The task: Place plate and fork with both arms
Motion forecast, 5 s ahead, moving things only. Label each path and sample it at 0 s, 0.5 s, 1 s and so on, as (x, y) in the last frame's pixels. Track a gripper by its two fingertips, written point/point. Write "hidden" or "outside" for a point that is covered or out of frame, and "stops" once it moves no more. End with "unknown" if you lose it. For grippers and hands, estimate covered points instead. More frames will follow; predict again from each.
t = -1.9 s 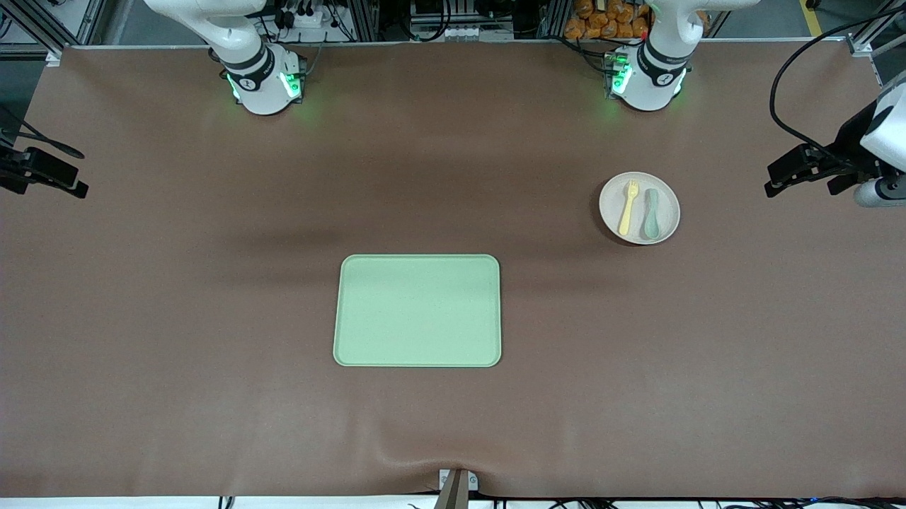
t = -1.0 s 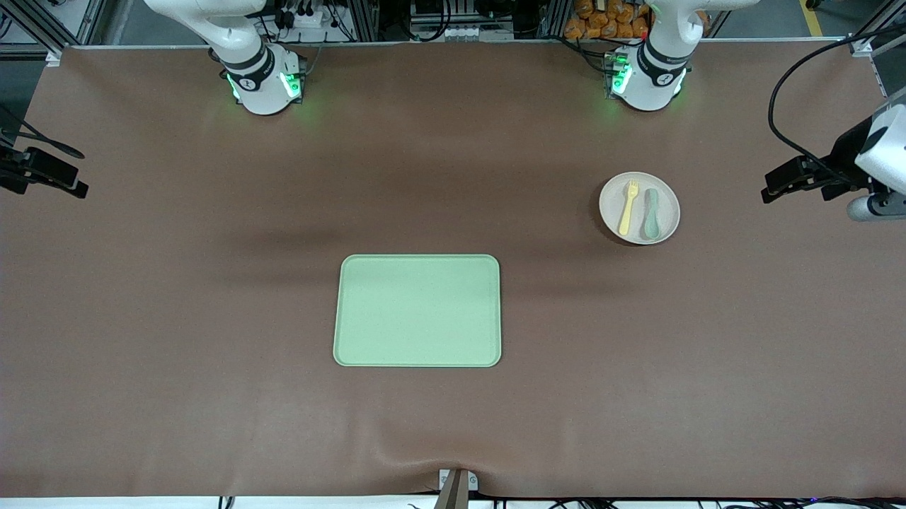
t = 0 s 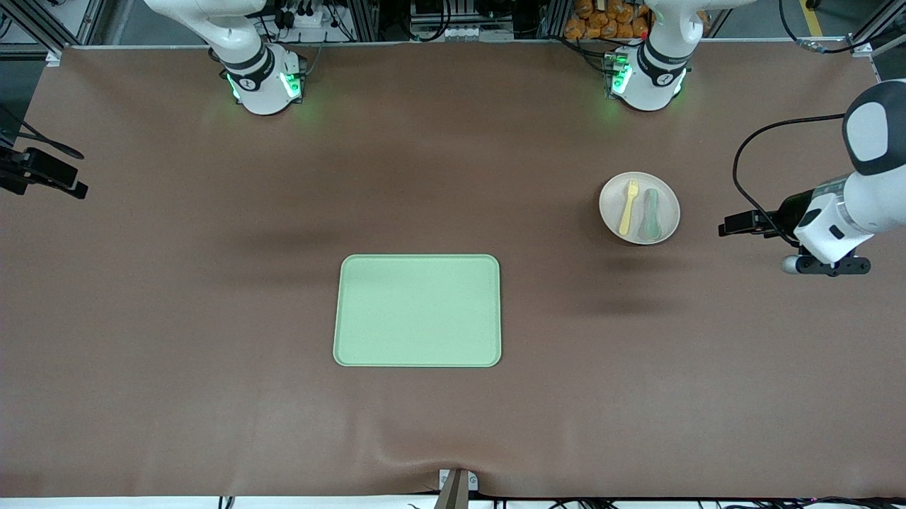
round beige plate: (638, 208) (638, 208) (638, 208) (638, 208) (638, 208) (638, 208) (638, 208) (638, 208) (638, 209) (637, 216) (629, 229)
yellow fork: (628, 208) (628, 208) (628, 208) (628, 208) (628, 208) (628, 208) (628, 208) (628, 208) (628, 210) (628, 218) (622, 231)
grey-green spoon: (651, 215) (652, 215) (652, 215) (653, 215) (653, 215) (653, 215) (653, 215) (653, 215) (652, 216) (651, 223) (643, 235)
robot's left gripper: (721, 232)/(762, 233) (700, 230)/(737, 233) (688, 225)/(722, 229) (677, 218)/(706, 223) (667, 219)/(693, 222) (665, 216)/(682, 218) (670, 214)/(680, 216) (672, 214)/(678, 215) (673, 214)/(676, 215) (674, 218)/(675, 218) (672, 229)/(674, 229)
robot's right gripper: (27, 189)/(83, 193) (32, 193)/(88, 196) (36, 194)/(91, 198) (36, 195)/(92, 199) (36, 195)/(92, 199) (35, 195)/(91, 199) (35, 195)/(91, 199) (35, 198)/(90, 201) (64, 210)/(121, 209) (88, 215)/(144, 213) (90, 215)/(146, 212)

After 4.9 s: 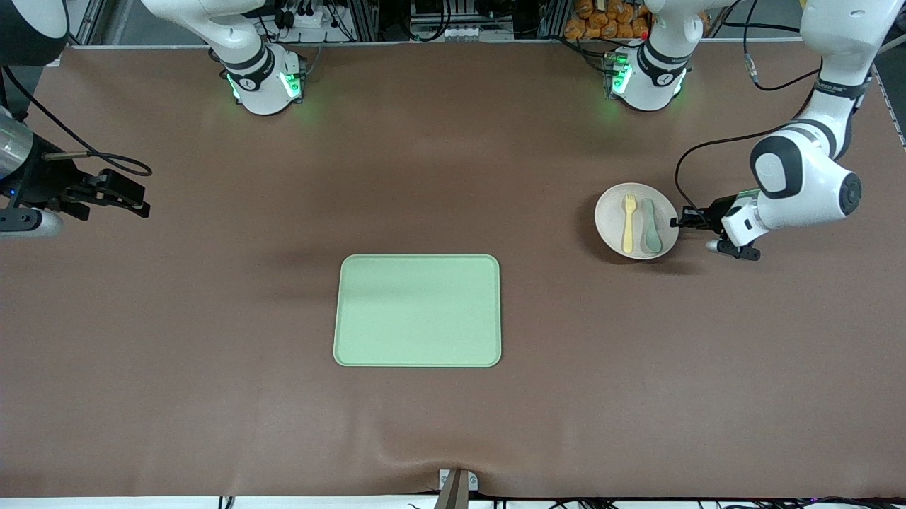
round beige plate: (636, 221) (611, 250) (562, 277) (510, 300) (469, 305) (442, 312) (429, 310) stops
yellow fork: (628, 223) (605, 252) (557, 279) (506, 301) (466, 306) (438, 314) (427, 313) stops
grey-green spoon: (650, 228) (626, 255) (579, 280) (528, 301) (487, 307) (458, 313) (446, 311) stops
robot's left gripper: (672, 224)/(673, 224) (652, 250)/(653, 250) (607, 277)/(609, 277) (546, 292)/(548, 292) (505, 298)/(507, 298) (480, 306)/(481, 305) (466, 302)/(467, 302) (458, 301)/(472, 301) (453, 315)/(490, 314) (518, 319)/(560, 317) (595, 323)/(641, 316)
robot's right gripper: (90, 215)/(146, 212) (90, 214)/(146, 212) (90, 214)/(146, 212) (90, 214)/(146, 212) (90, 215)/(146, 212) (90, 215)/(146, 212) (90, 215)/(146, 212) (107, 220)/(161, 217) (174, 237)/(224, 230) (265, 272)/(309, 260) (340, 282)/(381, 274)

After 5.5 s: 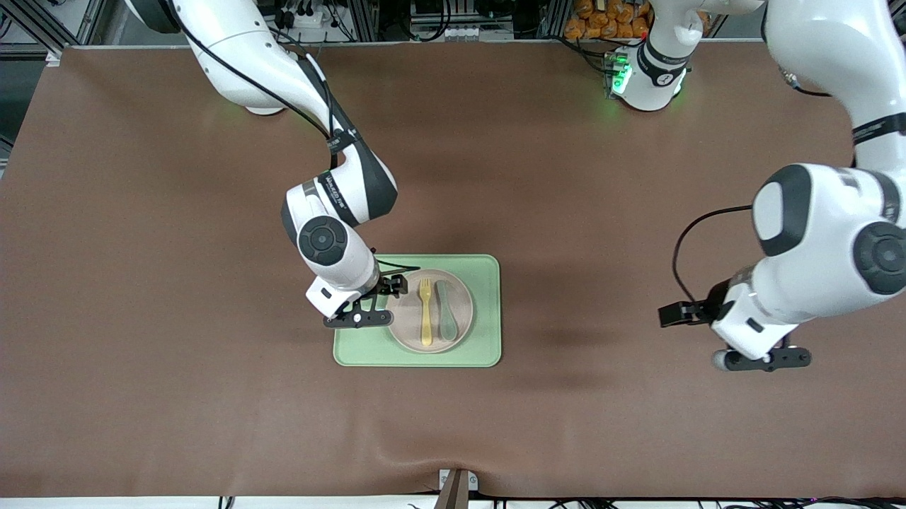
yellow fork: (426, 312) (426, 312) (426, 312) (426, 312) (426, 312) (425, 312) (425, 313) (407, 316) (382, 319) (363, 320) (355, 319)
robot's left gripper: (664, 322)/(711, 319) (713, 262)/(765, 262) (738, 201)/(795, 202) (758, 200)/(816, 199) (762, 200)/(821, 198) (776, 200)/(838, 199) (775, 201)/(836, 199) (770, 196)/(830, 194) stops
robot's right gripper: (358, 297)/(395, 294) (386, 305)/(414, 304) (396, 300)/(424, 300) (403, 297)/(431, 297) (406, 297)/(433, 296) (412, 296)/(431, 295) (416, 297)/(428, 296) (409, 303)/(420, 303) (363, 309)/(375, 310) (361, 299)/(372, 300) (350, 300)/(362, 302)

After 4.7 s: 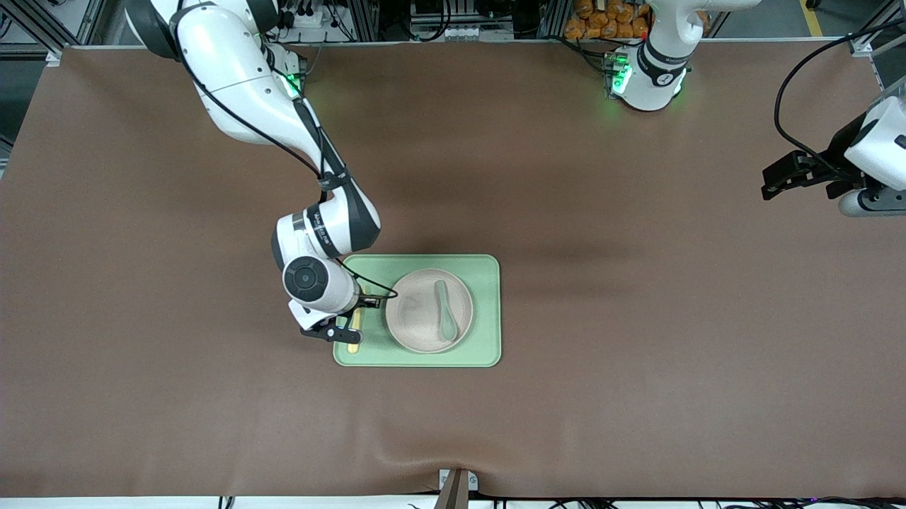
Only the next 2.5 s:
robot's right gripper: (353, 301)/(364, 303) (345, 298)/(368, 302) (283, 304)/(322, 306) (152, 275)/(192, 273) (90, 217)/(139, 214) (24, 179)/(81, 178)

